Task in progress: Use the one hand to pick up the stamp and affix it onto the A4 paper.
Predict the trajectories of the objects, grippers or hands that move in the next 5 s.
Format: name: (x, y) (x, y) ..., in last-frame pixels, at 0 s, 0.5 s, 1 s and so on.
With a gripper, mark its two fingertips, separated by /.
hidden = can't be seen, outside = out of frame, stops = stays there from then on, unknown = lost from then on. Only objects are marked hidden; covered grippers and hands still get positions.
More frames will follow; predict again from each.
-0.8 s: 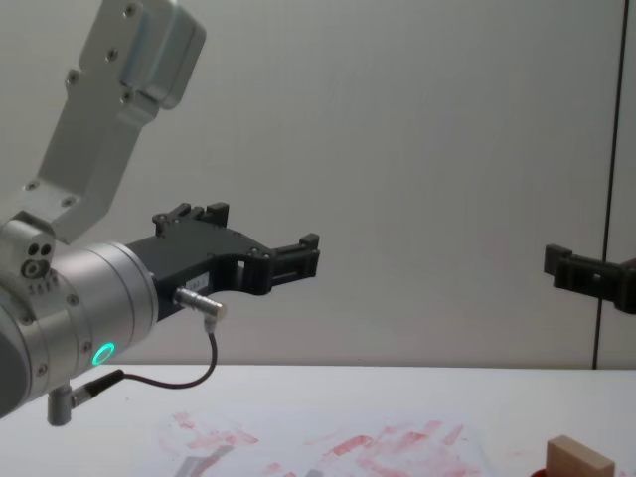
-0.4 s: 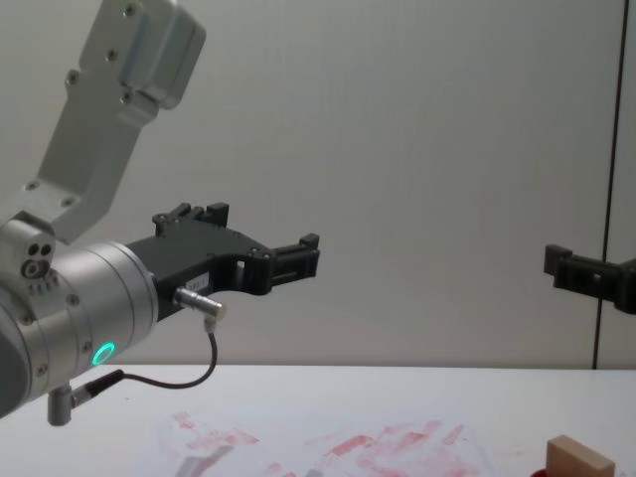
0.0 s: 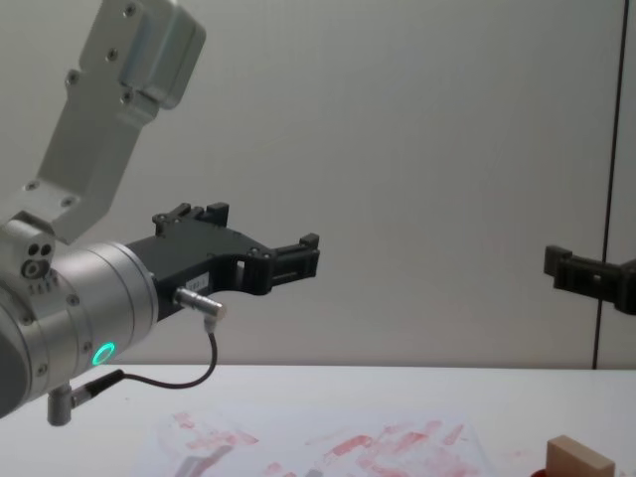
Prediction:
wooden block stamp: (579, 468) (579, 468) (579, 468) (579, 468) (579, 468) (572, 456) (530, 437) (477, 453) (448, 475) (442, 475) (461, 432)
robot's right gripper: (546, 260)/(634, 244) (536, 323)/(619, 302) (541, 418)/(620, 391) (541, 466)/(613, 439) (552, 475)/(591, 462) (558, 454)/(576, 448) (518, 428)/(535, 422) (457, 445)/(474, 436) outside outside outside/(444, 470)

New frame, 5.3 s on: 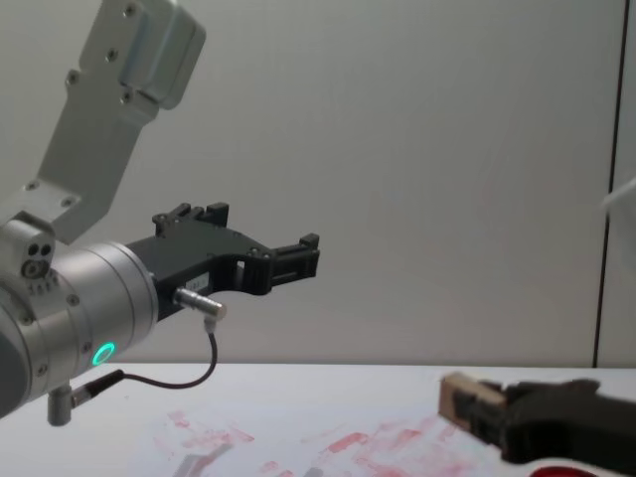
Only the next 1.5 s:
wooden block stamp: (472, 405) (536, 397) (566, 440) (576, 462)
robot's right gripper: (453, 407)/(470, 399) (519, 392)/(536, 385) (550, 438)/(566, 430) (560, 468)/(577, 459)

